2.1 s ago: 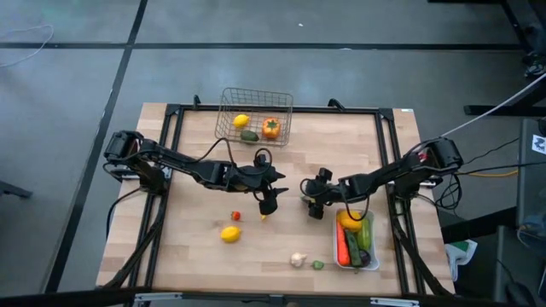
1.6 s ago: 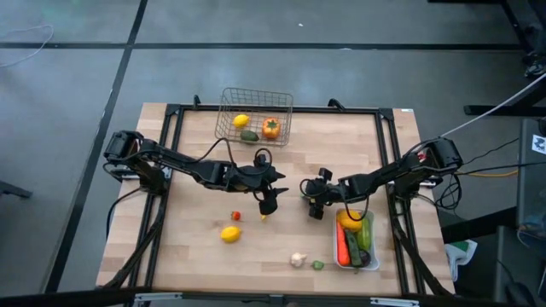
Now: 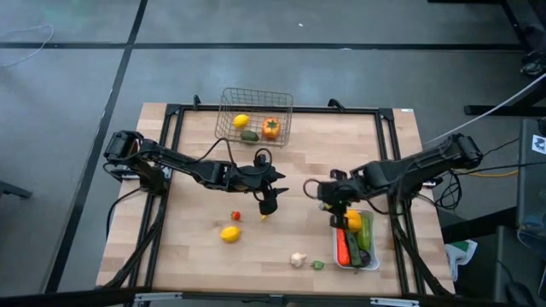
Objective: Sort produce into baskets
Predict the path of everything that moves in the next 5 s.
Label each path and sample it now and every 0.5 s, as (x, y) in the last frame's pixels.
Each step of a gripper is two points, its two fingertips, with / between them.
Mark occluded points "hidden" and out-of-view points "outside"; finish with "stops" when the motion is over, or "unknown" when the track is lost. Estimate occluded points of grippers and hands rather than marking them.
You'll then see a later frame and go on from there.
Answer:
small green pea pod: (326, 206) (347, 222) (360, 232) (359, 234) (358, 234) (358, 234) (357, 235) (357, 235) hidden hidden hidden
robot's right gripper: (323, 208)/(324, 204) (354, 218)/(355, 213) (363, 224)/(365, 219) (365, 220)/(366, 215) (363, 220)/(365, 215) (363, 220)/(365, 215) (362, 223)/(366, 212) (365, 225)/(369, 213) (368, 220)/(372, 207) (349, 215)/(354, 201) (331, 214)/(337, 200)

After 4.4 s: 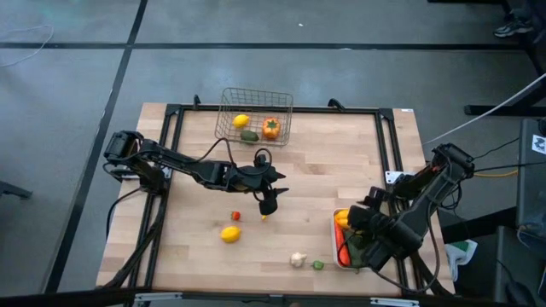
robot's right gripper: (354, 217)/(359, 204) (336, 212)/(342, 199) (311, 235)/(314, 220) (297, 259)/(297, 244) (296, 268)/(294, 254) (297, 265)/(295, 251) (298, 265)/(296, 251) (298, 263)/(297, 253) (304, 259)/(303, 250) (323, 254)/(322, 244) (343, 239)/(342, 230)

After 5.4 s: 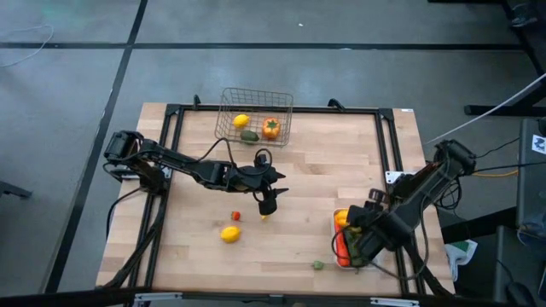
robot's right gripper: (360, 221)/(363, 213) (364, 222)/(366, 214) (361, 225)/(365, 215) (360, 228)/(365, 214) (359, 229)/(365, 214) (368, 227)/(374, 213) (375, 223)/(379, 208) (383, 231)/(383, 215) (382, 243)/(378, 227) (380, 240)/(377, 225) (377, 246)/(373, 231)

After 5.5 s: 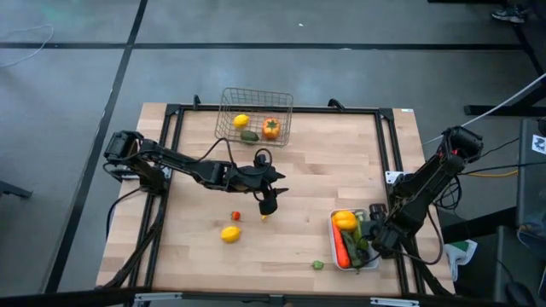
robot's right gripper: (376, 244)/(373, 229) (379, 242)/(376, 227) (383, 236)/(382, 228) (385, 236)/(384, 228) (385, 241)/(383, 233) (350, 238)/(350, 229) (338, 234)/(339, 226) (338, 239)/(339, 230) (338, 242)/(339, 234) (338, 244)/(339, 232) (337, 246)/(338, 232)

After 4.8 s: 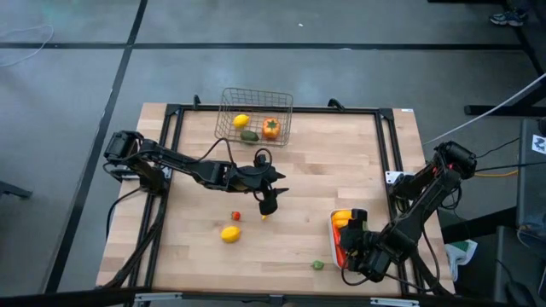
yellow baby corn: (265, 211) (265, 211) (265, 211) (265, 211) (269, 213) (274, 214) (280, 216) (296, 226) (312, 235) stops
robot's left gripper: (286, 178)/(288, 189) (286, 178)/(288, 189) (286, 177)/(289, 188) (264, 201)/(269, 211) (262, 209)/(268, 217) (264, 211)/(268, 217) (272, 214)/(273, 216) (300, 227)/(300, 229) (311, 236)/(311, 239) stops
robot's right gripper: (338, 245)/(339, 231) (336, 250)/(335, 236) (326, 239)/(328, 223) (319, 226)/(321, 211) (316, 221)/(319, 206) (316, 222)/(318, 206) (314, 232)/(315, 216) (314, 240)/(314, 224) (315, 246)/(314, 229) (315, 244)/(315, 233) (315, 241)/(315, 236)

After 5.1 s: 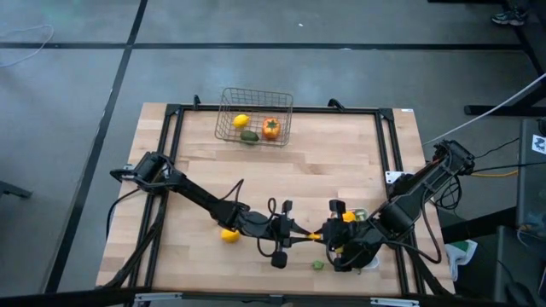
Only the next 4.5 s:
yellow baby corn: (313, 236) (314, 237) (335, 253) (357, 266) (369, 263) (366, 253) (364, 252) (364, 252) hidden hidden
robot's left gripper: (312, 236)/(312, 239) (312, 236)/(312, 240) (313, 231)/(311, 244) (311, 231)/(310, 245) (311, 231)/(310, 245) (312, 230)/(310, 244) (312, 230)/(310, 244) (312, 230)/(311, 243) (313, 223)/(313, 237) (315, 212)/(314, 226)
robot's right gripper: (315, 240)/(315, 236) (316, 241)/(316, 238) (331, 256)/(331, 253) (356, 271)/(356, 268) (371, 266)/(372, 263) (371, 246)/(373, 243) (371, 248)/(372, 245) (371, 247)/(373, 245) (374, 254)/(378, 246) (375, 263)/(378, 254)

